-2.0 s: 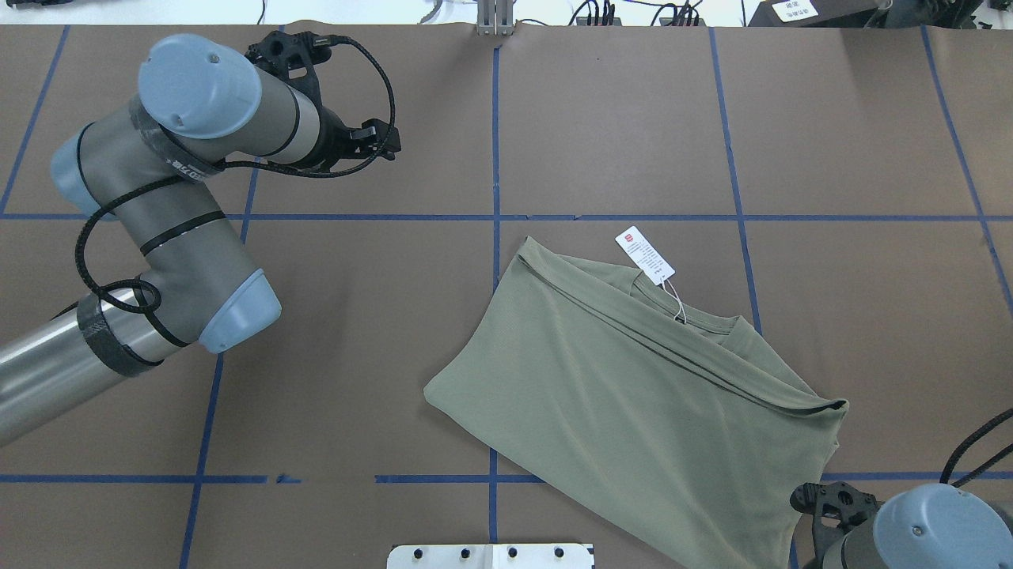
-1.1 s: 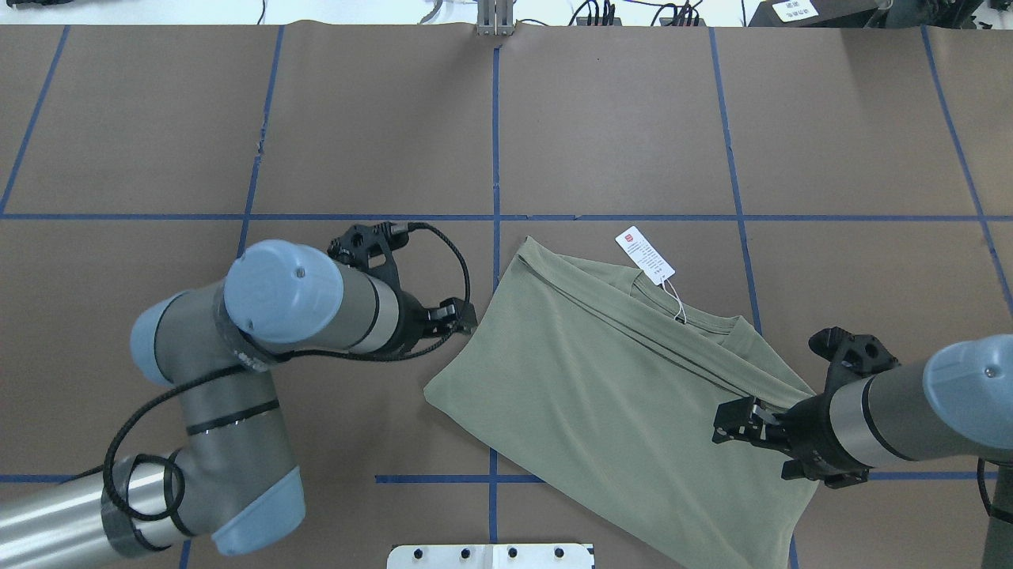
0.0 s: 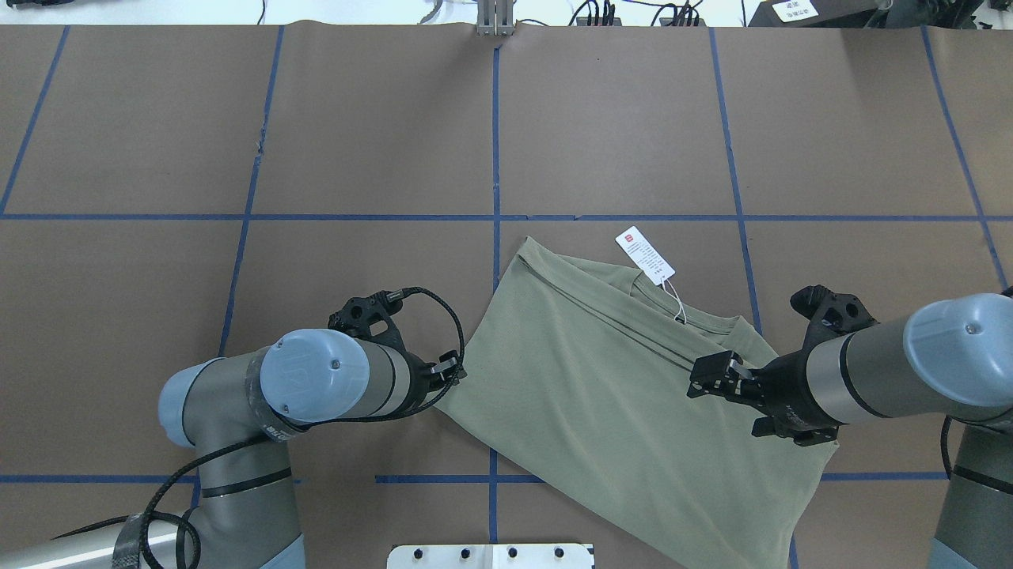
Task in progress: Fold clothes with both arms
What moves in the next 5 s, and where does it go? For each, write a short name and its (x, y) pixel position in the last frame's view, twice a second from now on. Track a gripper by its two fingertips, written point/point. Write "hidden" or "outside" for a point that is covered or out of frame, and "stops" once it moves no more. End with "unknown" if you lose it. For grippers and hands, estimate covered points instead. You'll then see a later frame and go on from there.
olive green shirt with tag: (644, 405) (644, 405) (641, 399) (587, 359) (515, 306) (494, 271) (491, 262) stops
robot's left gripper: (415, 395)/(456, 377) (425, 392)/(450, 381) (433, 377)/(434, 377) (390, 280)/(391, 279) (372, 160)/(373, 160) (412, 93)/(413, 92) (407, 80)/(432, 76) (357, 76)/(408, 72) (294, 112)/(349, 112) (288, 115)/(348, 115) (294, 121)/(353, 121)
robot's right gripper: (692, 391)/(751, 426) (693, 389)/(752, 424) (693, 389)/(752, 424) (692, 382)/(751, 417) (677, 368)/(734, 403) (656, 354)/(712, 389) (657, 345)/(714, 374) (600, 319)/(662, 331) (562, 327)/(623, 324) (541, 356)/(600, 346) (547, 369)/(605, 358)

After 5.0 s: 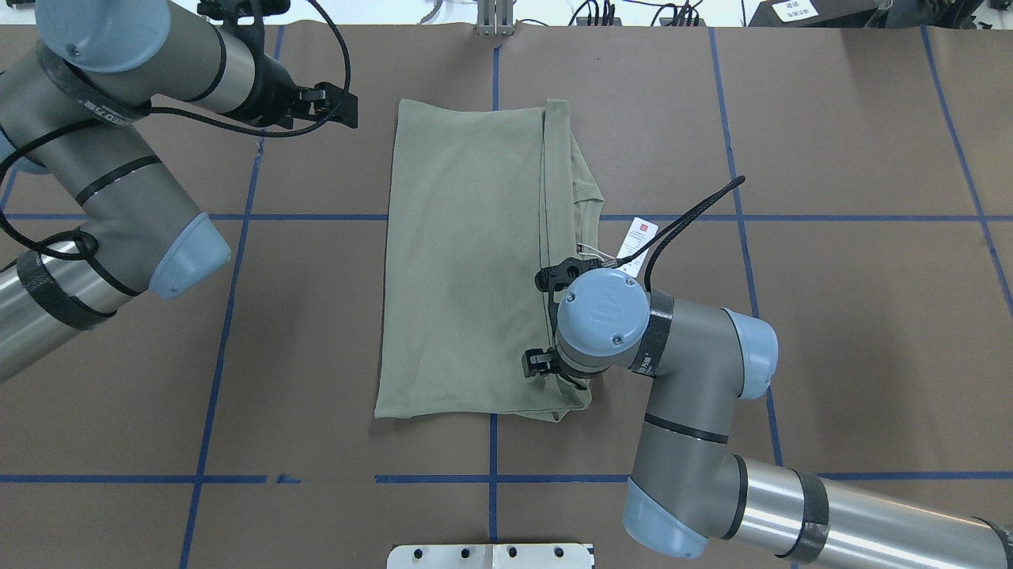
robot's left gripper: (294, 121)/(353, 121) (296, 121)/(356, 121) (300, 121)/(359, 121) (304, 125)/(363, 125) (304, 126)/(363, 126) (303, 126)/(362, 127) (303, 127)/(362, 127) (305, 129)/(364, 129) (308, 131)/(367, 131) (315, 137)/(373, 137) (316, 138)/(375, 137)
robot's right gripper: (547, 369)/(605, 358) (557, 378)/(614, 366) (581, 375)/(639, 364) (631, 378)/(690, 368) (607, 326)/(667, 319) (551, 272)/(609, 266) (539, 263)/(595, 256) (550, 269)/(605, 261) (562, 272)/(617, 265) (617, 273)/(673, 265) (620, 256)/(677, 248)

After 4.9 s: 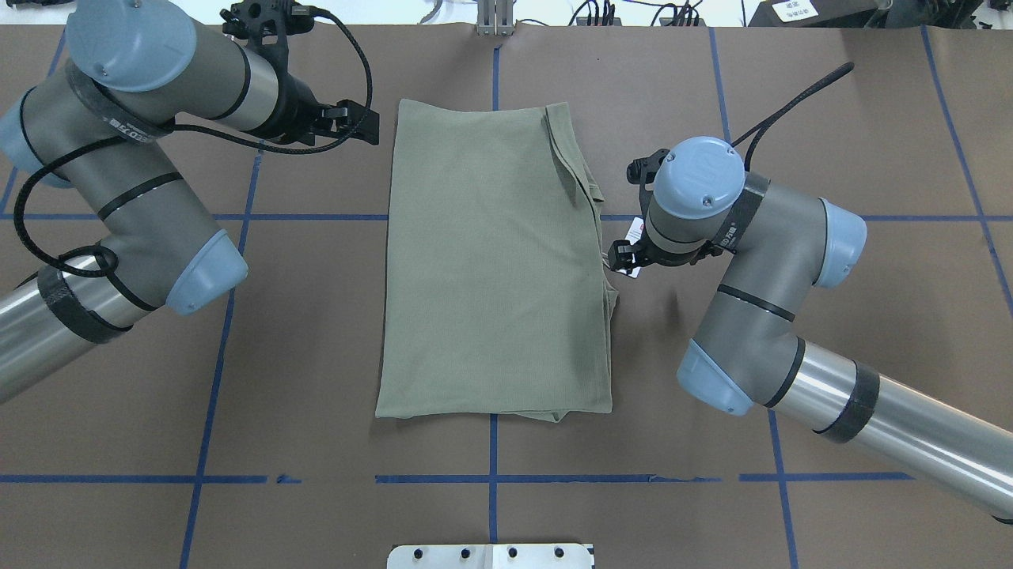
robot's left gripper: (316, 138)/(375, 137) (316, 138)/(374, 138) (320, 134)/(378, 134) (319, 134)/(377, 134) (321, 134)/(378, 134) (334, 158)/(391, 155) (370, 271)/(426, 253) (375, 365)/(429, 338) (363, 385)/(417, 358) (371, 415)/(424, 390) (381, 414)/(419, 395)
robot's right gripper: (629, 267)/(686, 258) (583, 225)/(639, 217) (573, 197)/(626, 189) (582, 178)/(634, 170) (595, 168)/(648, 160) (585, 168)/(640, 161) (600, 238)/(662, 237) (598, 311)/(663, 316) (596, 324)/(660, 329) stops

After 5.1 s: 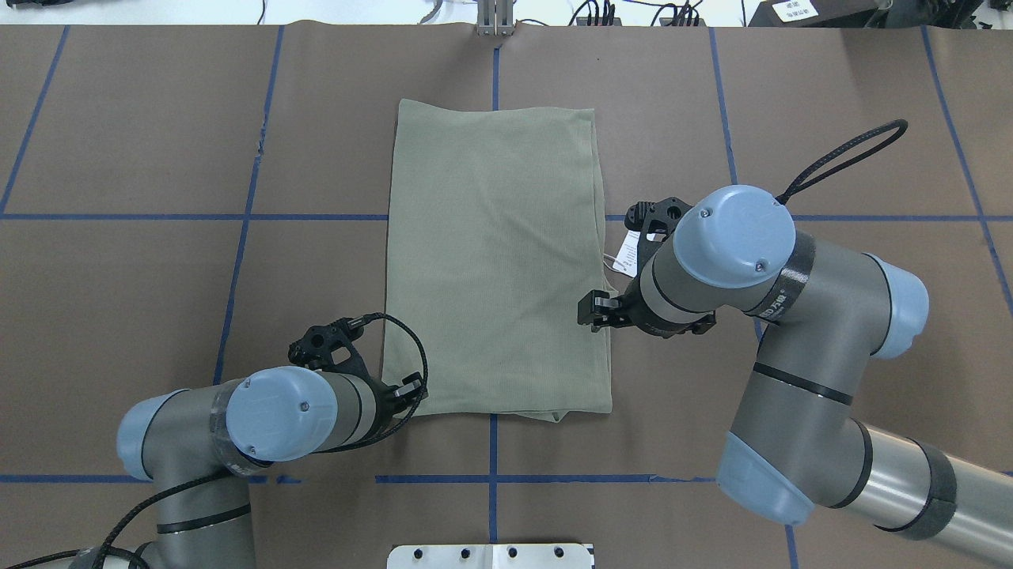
olive green shirt with tag: (495, 262) (495, 262) (495, 262) (497, 269) (498, 274) (499, 277) (499, 278) (499, 278) (499, 280) (496, 294) (491, 324)
robot's left gripper: (383, 413)/(415, 396) (388, 407)/(406, 398) (397, 407)/(399, 406) (406, 419)/(408, 418) (410, 428)/(412, 427) (414, 433)/(416, 432) (419, 434)/(421, 433) (420, 433)/(422, 432) (420, 433)/(423, 432) (421, 435)/(423, 434) (413, 477)/(415, 476)
robot's right gripper: (596, 326)/(661, 331) (596, 326)/(661, 331) (589, 334)/(654, 341) (560, 377)/(624, 393) (550, 402)/(608, 433) (564, 399)/(618, 431) (572, 390)/(625, 421) (575, 393)/(615, 417) (586, 402)/(596, 408) (577, 398)/(581, 401) (570, 422)/(576, 425)

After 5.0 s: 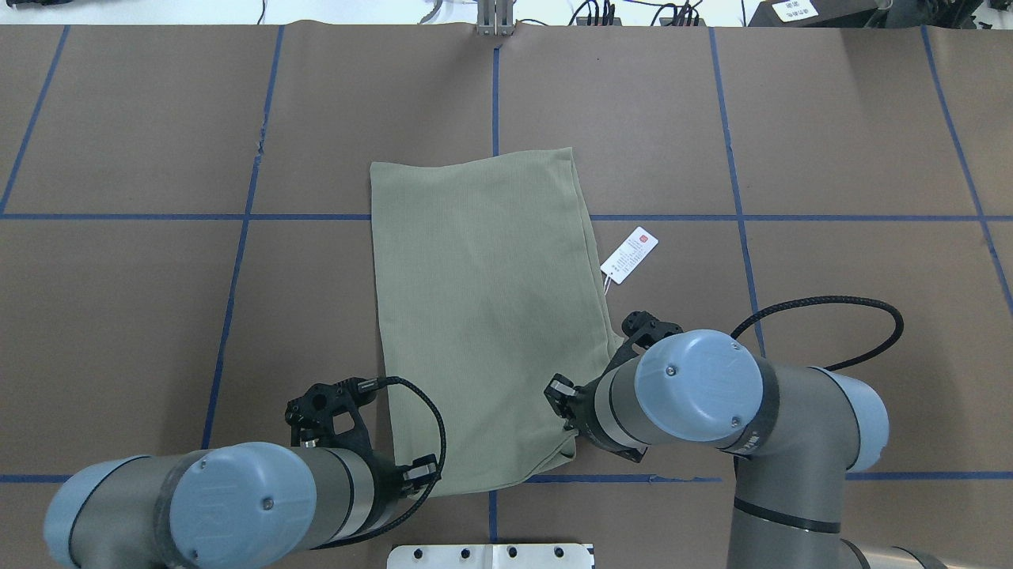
olive green shirt with tag: (491, 324) (486, 317) (486, 298) (490, 270) (487, 252) (486, 244) stops
robot's left gripper: (413, 477)/(415, 476) (401, 484)/(404, 483) (396, 340)/(399, 339) (395, 266)/(397, 264) (401, 206)/(403, 204) (348, 132)/(387, 114) (307, 112)/(366, 94) (248, 109)/(309, 102) (235, 113)/(296, 107) stops
robot's right gripper: (570, 422)/(576, 425) (570, 434)/(575, 438) (571, 315)/(575, 319) (565, 230)/(569, 234) (551, 184)/(555, 188) (540, 158)/(564, 182) (515, 153)/(558, 194) (481, 216)/(533, 244) (490, 222)/(544, 236) (513, 163)/(564, 174) (530, 121)/(583, 130)

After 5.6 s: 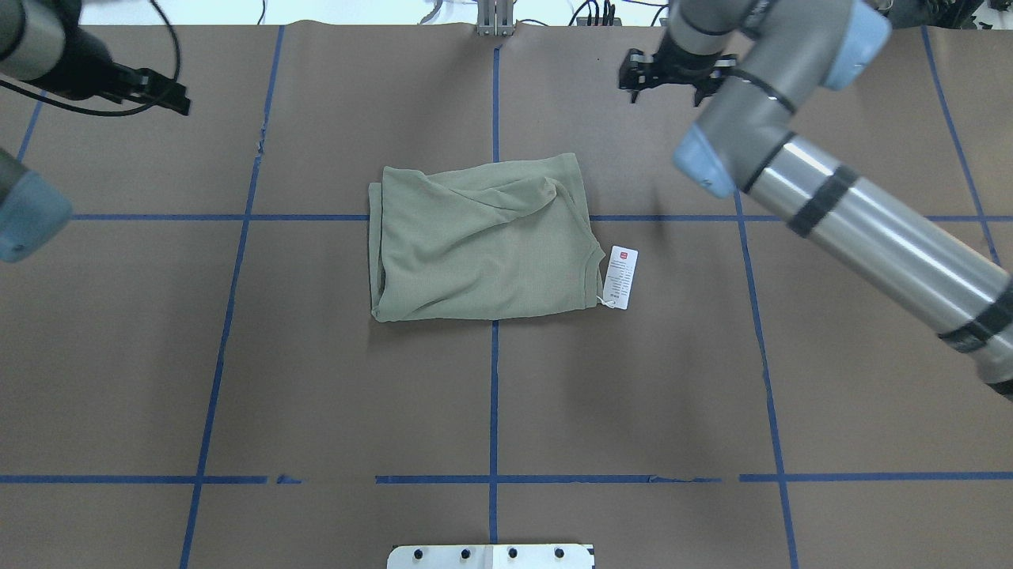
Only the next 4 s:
robot's left gripper: (101, 92)/(163, 107) outside outside outside outside outside stops
robot's right gripper: (661, 98)/(719, 100) (905, 110)/(968, 101) outside outside outside outside outside outside outside

